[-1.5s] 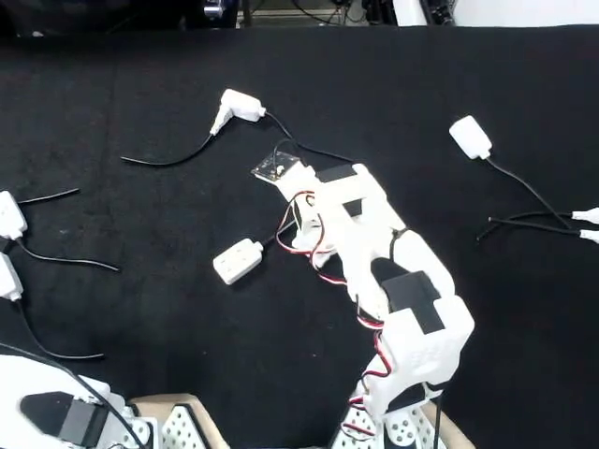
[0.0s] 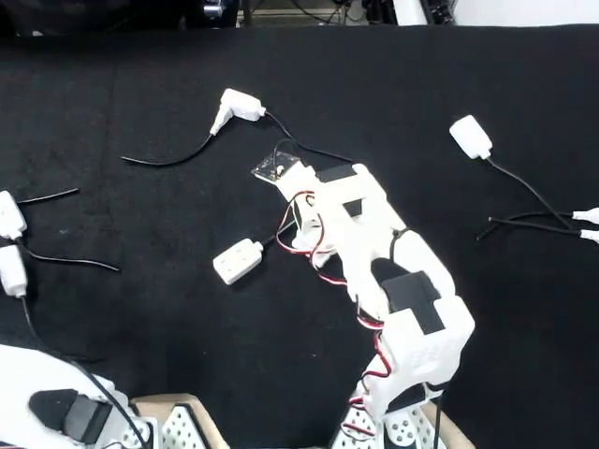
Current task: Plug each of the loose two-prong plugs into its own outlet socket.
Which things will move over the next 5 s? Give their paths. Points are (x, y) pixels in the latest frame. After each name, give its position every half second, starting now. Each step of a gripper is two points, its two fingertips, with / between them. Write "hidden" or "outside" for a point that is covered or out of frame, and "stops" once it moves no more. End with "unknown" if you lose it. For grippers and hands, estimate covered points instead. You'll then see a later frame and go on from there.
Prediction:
white two-prong plug with black cord: hidden hidden hidden hidden hidden hidden (165, 196) (210, 207) (246, 231) (271, 251) (271, 246)
white outlet socket with black cord: (11, 270) (31, 263) (51, 256) (51, 256) hidden hidden hidden (51, 256) stops
left gripper: outside outside outside (5, 257)/(17, 264) (51, 234)/(66, 239) (94, 210)/(112, 210) (144, 197)/(165, 196) (199, 212)/(220, 211) (235, 234)/(256, 236) (261, 252)/(280, 256) (260, 246)/(279, 249)
right gripper: (318, 249)/(329, 239) (318, 249)/(329, 239) (318, 249)/(329, 239) (318, 249)/(329, 239) (314, 249)/(326, 239) (322, 206)/(333, 200) (318, 227)/(329, 220) (287, 254)/(296, 245) (279, 263)/(285, 249) (278, 268)/(282, 248) (276, 273)/(283, 249)

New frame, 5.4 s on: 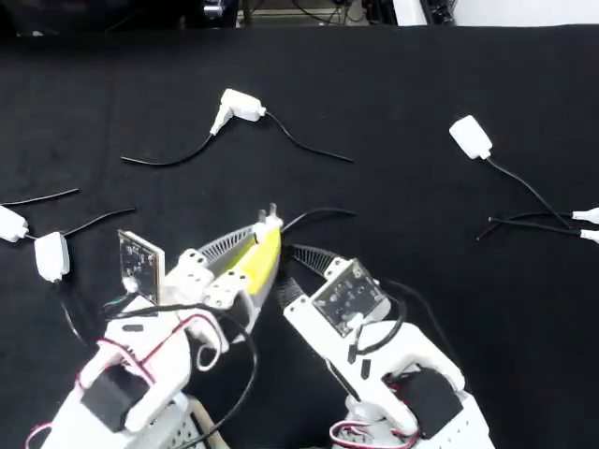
white two-prong plug with black cord: (268, 229) (280, 243) (293, 257) (295, 263) (283, 267) (278, 270) (271, 272) (277, 272) (289, 278) (283, 280) (275, 272)
left gripper: (257, 227)/(278, 230) (270, 240)/(290, 247) (283, 253)/(301, 264) (286, 258)/(304, 271) (275, 260)/(292, 273) (269, 263)/(283, 281) (262, 266)/(282, 278) (268, 263)/(283, 280) (280, 270)/(297, 285) (274, 271)/(288, 288) (266, 263)/(280, 278)
right gripper: (277, 273)/(288, 246) (274, 258)/(283, 239) (271, 244)/(278, 233) (269, 242)/(275, 235) (261, 262)/(266, 254) (272, 251)/(278, 244) (279, 239)/(285, 232) (271, 253)/(277, 245) (264, 258)/(269, 249) (264, 245)/(271, 239) (276, 233)/(282, 227)

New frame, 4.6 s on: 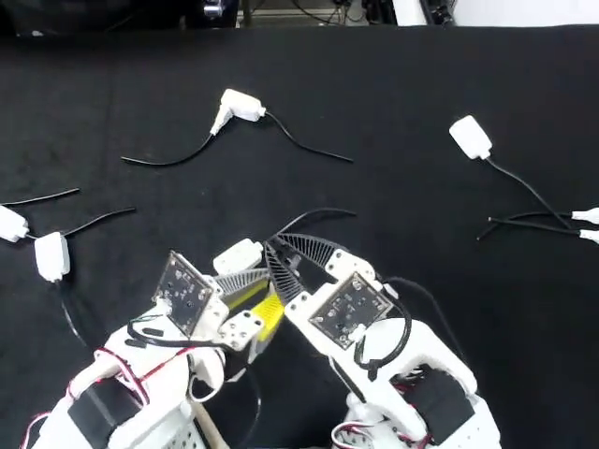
white two-prong plug with black cord: (281, 280) (274, 271) (267, 262) (254, 247) (234, 251) (209, 256) (213, 255) stops
left gripper: (271, 270)/(285, 288) (264, 261)/(279, 275) (257, 252)/(273, 263) (241, 239)/(259, 245) (223, 241)/(239, 247) (201, 245)/(215, 250) (207, 246)/(210, 258) (212, 247)/(208, 262) (219, 246)/(212, 262) (218, 245)/(210, 261) (215, 243)/(208, 259)
right gripper: (265, 242)/(271, 236) (279, 231)/(285, 225) (292, 220)/(299, 214) (311, 205)/(317, 200) (313, 199)/(320, 196) (312, 200)/(318, 197) (312, 201)/(318, 198) (312, 201)/(318, 198) (336, 199)/(343, 197) (377, 202)/(385, 200) (386, 208)/(393, 206)

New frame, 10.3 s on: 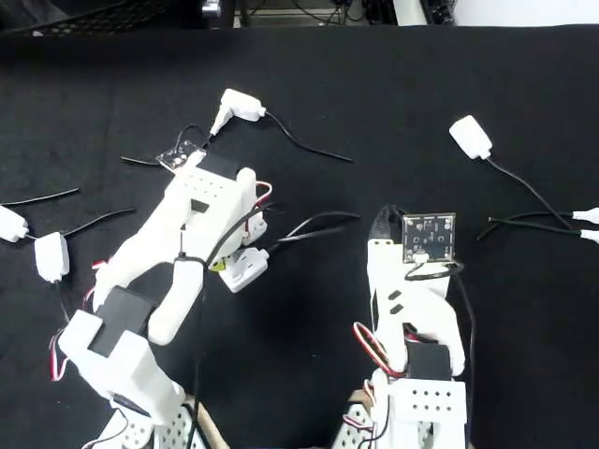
white two-prong plug with black cord: (229, 261) (230, 249) (237, 251) (240, 262) (248, 281) (257, 300) (264, 315) hidden hidden (264, 315) (264, 315)
white outlet socket with black cord: (244, 269) (249, 259) (257, 266) (257, 269) (261, 277) (265, 285) (269, 291) stops
left gripper: (231, 252)/(223, 268) (236, 242)/(223, 255) (243, 242)/(226, 259) (253, 249)/(223, 262) (210, 253)/(173, 286) (166, 257)/(122, 310) (132, 262)/(83, 331) (131, 270)/(83, 338) (130, 278)/(84, 346) stops
right gripper: (386, 208)/(393, 206) (386, 208)/(393, 206) (386, 208)/(393, 206) (386, 208)/(393, 206) (349, 225)/(356, 222) (311, 243)/(319, 239) (279, 264)/(286, 258) (265, 298)/(272, 291) (252, 332)/(258, 325) (265, 321)/(271, 313) (249, 326)/(256, 321)

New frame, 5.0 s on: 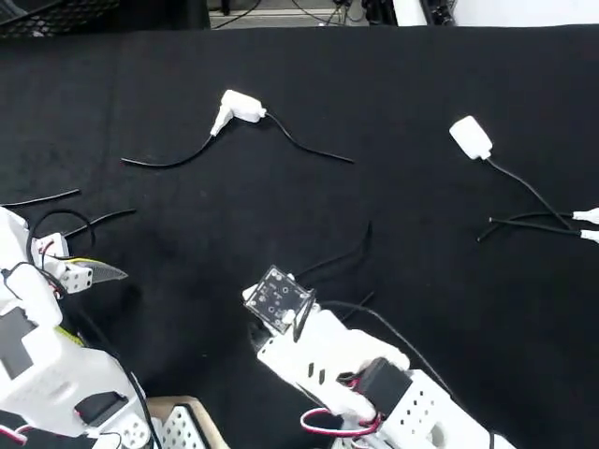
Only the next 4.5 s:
white two-prong plug with black cord: (264, 315) (264, 315) (264, 315) (264, 315) hidden hidden hidden hidden (247, 319) (247, 319)
white outlet socket with black cord: (269, 291) (269, 291) (269, 291) (269, 291) (269, 291) hidden hidden hidden (253, 294) (253, 294)
left gripper: (127, 276)/(84, 346) (127, 276)/(84, 346) (127, 276)/(84, 346) (127, 276)/(84, 346) (127, 276)/(84, 346) (127, 276)/(84, 346) (128, 276)/(84, 346) (131, 278)/(87, 346) (168, 285)/(111, 342) (216, 291)/(148, 334)
right gripper: (249, 326)/(256, 321) (257, 325)/(266, 313) (272, 312)/(288, 297) (286, 337)/(306, 309) (274, 335)/(298, 307) (271, 332)/(294, 303) (268, 330)/(291, 300) (270, 332)/(290, 301) (268, 329)/(279, 302) (267, 327)/(272, 302)

